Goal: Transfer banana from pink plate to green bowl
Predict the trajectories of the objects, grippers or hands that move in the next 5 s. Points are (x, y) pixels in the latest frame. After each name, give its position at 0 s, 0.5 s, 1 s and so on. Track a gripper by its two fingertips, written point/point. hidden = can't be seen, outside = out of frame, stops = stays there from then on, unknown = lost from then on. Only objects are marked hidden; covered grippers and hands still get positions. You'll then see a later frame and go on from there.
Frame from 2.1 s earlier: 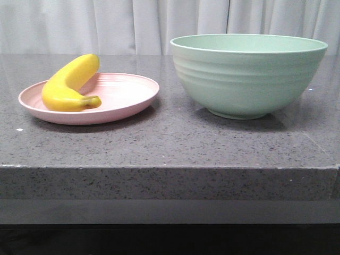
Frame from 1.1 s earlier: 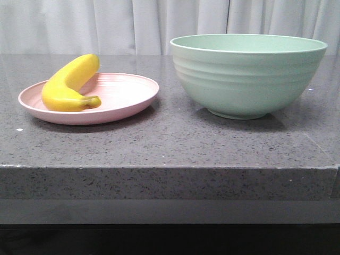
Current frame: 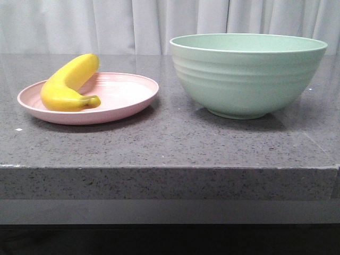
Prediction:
yellow banana: (69, 85) (69, 85) (69, 85) (69, 85) (69, 85) (73, 85) (83, 74) (83, 32) hidden hidden hidden
left gripper: outside outside outside (4, 47)/(67, 40) (39, 91)/(95, 88) (47, 89)/(93, 88) (57, 71)/(88, 72) (56, 32)/(87, 30) outside outside outside

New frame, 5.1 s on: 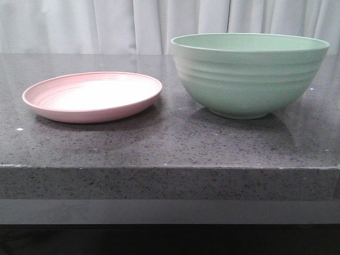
yellow banana: hidden hidden hidden hidden (100, 0) (117, 23) (152, 8) (224, 11) (229, 40) (224, 57) (223, 59)

